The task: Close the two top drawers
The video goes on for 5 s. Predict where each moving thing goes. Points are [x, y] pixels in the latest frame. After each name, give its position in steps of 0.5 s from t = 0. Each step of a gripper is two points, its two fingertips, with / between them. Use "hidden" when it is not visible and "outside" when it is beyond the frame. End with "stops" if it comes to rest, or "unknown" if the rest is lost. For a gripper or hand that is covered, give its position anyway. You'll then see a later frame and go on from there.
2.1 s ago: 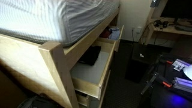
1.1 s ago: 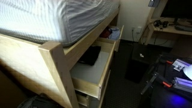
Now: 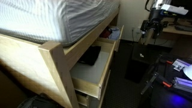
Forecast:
gripper: [153, 39]/[143, 38] [150, 55]/[139, 54] [148, 55]/[138, 54] [146, 57]/[135, 55] [145, 59]/[134, 57] [137, 53]/[128, 52] [121, 58]/[113, 56] stops

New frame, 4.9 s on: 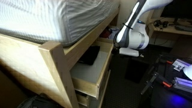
wooden drawer with black garment: [89, 66] [89, 66] [89, 66] [89, 66] [88, 65] [83, 64] [78, 63] [76, 62] stops
gripper: [122, 58]/[113, 56] [119, 52]/[111, 50] [125, 52]/[117, 50] [133, 56]/[124, 54] [122, 56]/[115, 54] [114, 57]/[107, 55] [105, 48]/[99, 45] [106, 45]/[100, 42] [120, 46]/[113, 44] [138, 39]/[130, 37] [153, 26]/[145, 24]

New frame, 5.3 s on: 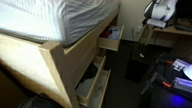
wooden drawer with red and blue clothes: [110, 38] [110, 38] [110, 38] [110, 38] [110, 38] [110, 38] [109, 38] [106, 37] [103, 37] [102, 37] [101, 36]
gripper: [152, 28]/[144, 26] [163, 28]/[155, 25] [160, 39]/[153, 36] [153, 41]/[147, 38] [140, 40]/[134, 36] [140, 42]/[134, 39] [127, 43]/[121, 40] [120, 40]/[115, 37] [115, 39]/[111, 35] [116, 38]/[112, 35] [112, 36]/[107, 32]

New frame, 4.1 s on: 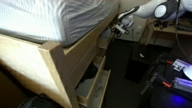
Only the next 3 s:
wooden drawer with red and blue clothes: [102, 37] [102, 36] [101, 36] [100, 36] [100, 36] [99, 36] [98, 36]
gripper: [115, 39]/[111, 35] [116, 38]/[112, 35] [111, 36]/[106, 32] [111, 36]/[106, 32] [115, 41]/[110, 38] [115, 42]/[110, 40] [110, 40]/[105, 36]

